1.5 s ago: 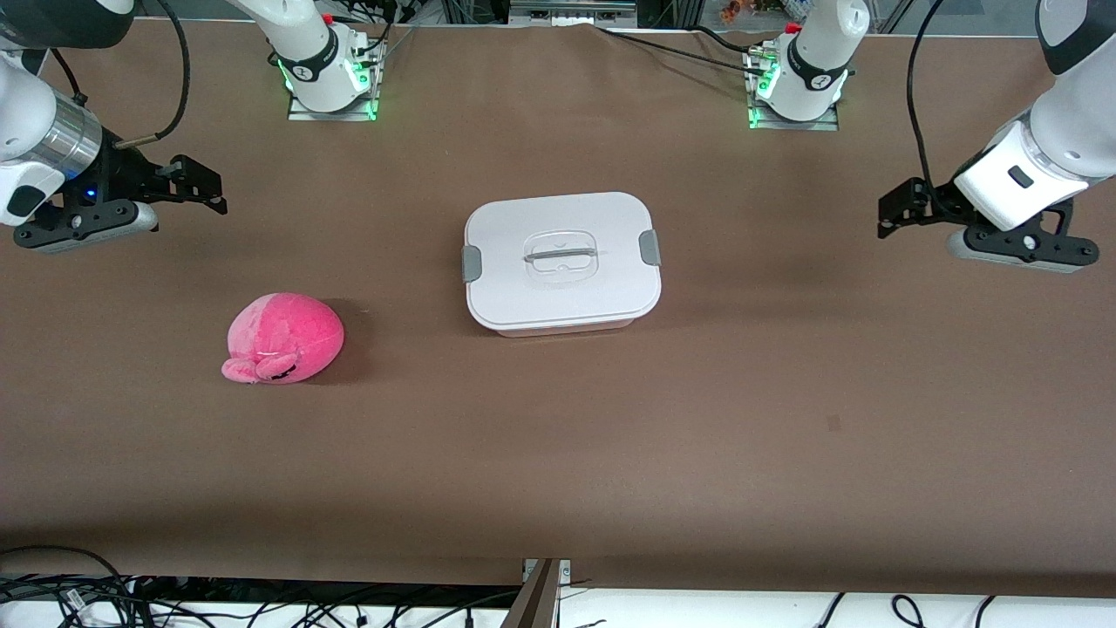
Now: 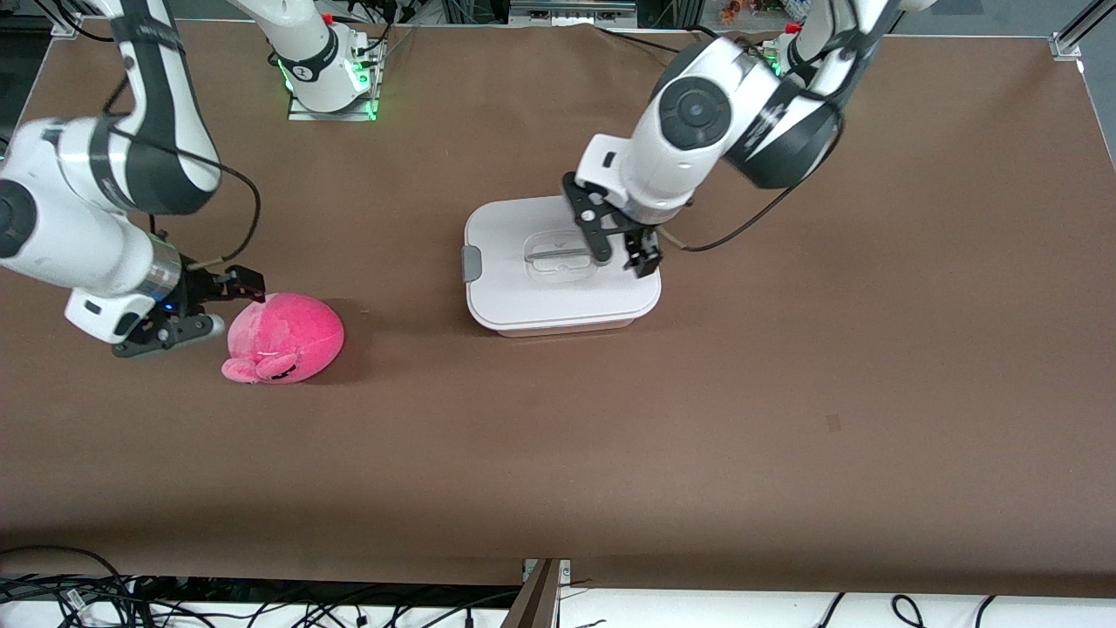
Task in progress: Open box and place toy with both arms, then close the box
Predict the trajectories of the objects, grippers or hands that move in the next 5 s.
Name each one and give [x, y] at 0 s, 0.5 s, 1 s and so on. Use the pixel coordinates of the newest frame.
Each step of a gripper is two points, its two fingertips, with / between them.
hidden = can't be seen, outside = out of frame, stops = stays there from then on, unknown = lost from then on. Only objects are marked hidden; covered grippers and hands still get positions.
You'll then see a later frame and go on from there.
white box lid with grey clips: [561, 260] [561, 260] [562, 260] [571, 255] [643, 230] [755, 225] [808, 245] [860, 264] [870, 269] stops
pink plush toy: [284, 338] [284, 338] [284, 338] [283, 339] [285, 340] [320, 323] [407, 281] [494, 239] [521, 254] [528, 274] [545, 279]
robot's left gripper: [607, 214]/[630, 265] [562, 235]/[574, 275] [560, 248]/[562, 255] [563, 241]/[564, 245] [630, 216]/[631, 220] [769, 216]/[770, 221] [883, 252]/[885, 257] [876, 265]/[877, 269] stops
robot's right gripper: [202, 312]/[258, 297] [235, 333]/[284, 318] [258, 334]/[282, 327] [265, 334]/[269, 332] [246, 340]/[251, 338] [289, 317]/[293, 314] [398, 272]/[400, 267] [498, 211]/[498, 207] [521, 237]/[521, 233] [524, 263]/[524, 259] [544, 282]/[543, 267]

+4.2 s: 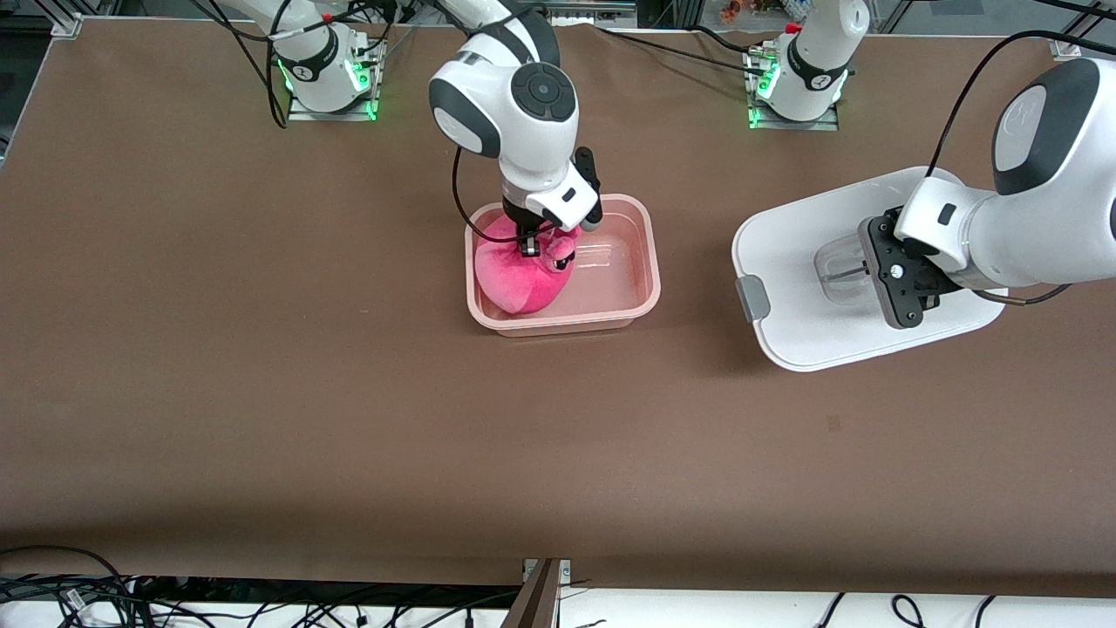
white box lid with grey clips: [868, 269] [868, 269] [868, 269] [850, 266] [833, 262] [739, 268] [609, 265] [568, 261] stops
pink plush toy: [525, 265] [530, 279] [553, 279] [560, 279] [567, 279] [568, 276] hidden hidden hidden hidden hidden
robot's left gripper: [872, 264]/[874, 269] [870, 264]/[872, 269] [872, 264]/[874, 269] [865, 263]/[867, 268] [843, 257]/[844, 262] [753, 261]/[754, 266] [598, 251]/[598, 255] [561, 246]/[561, 250] stops
robot's right gripper: [523, 247]/[522, 243] [530, 269]/[530, 265] [561, 287]/[561, 260] [570, 296]/[572, 254] [535, 287]/[549, 240] [379, 319]/[423, 271] [211, 278]/[278, 241] [123, 231]/[196, 217] [114, 224]/[186, 216] stops

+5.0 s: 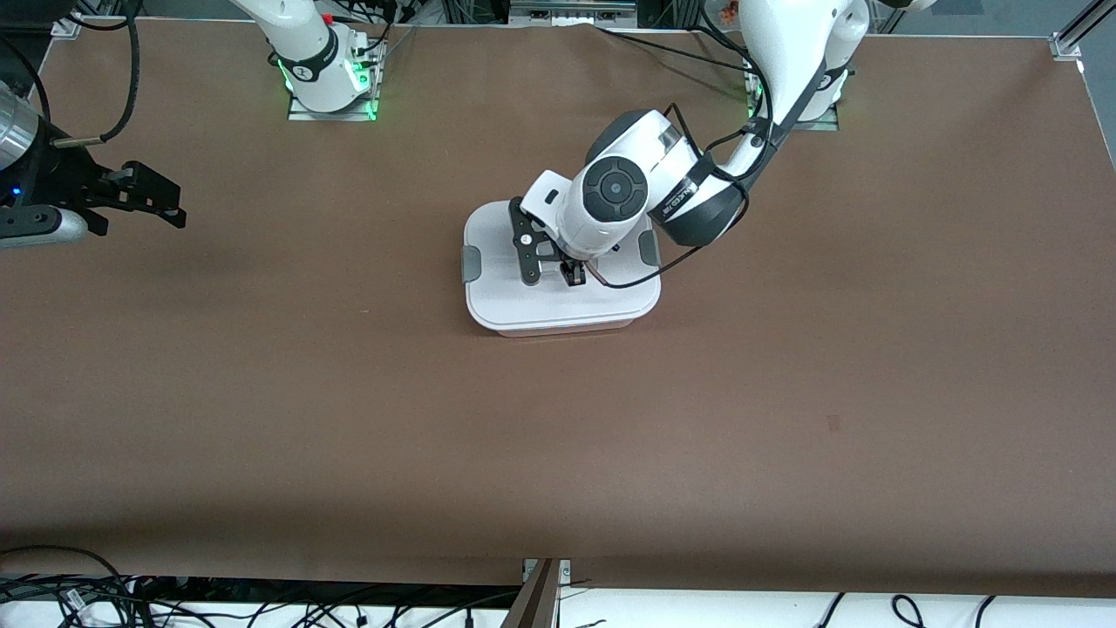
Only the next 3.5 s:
robot's left gripper: [560, 254]/[561, 257] [562, 245]/[565, 258] [591, 180]/[622, 225] [735, 208]/[793, 246] [861, 252]/[936, 276] [926, 239]/[1000, 244] [917, 235]/[990, 241] [906, 234]/[979, 240]

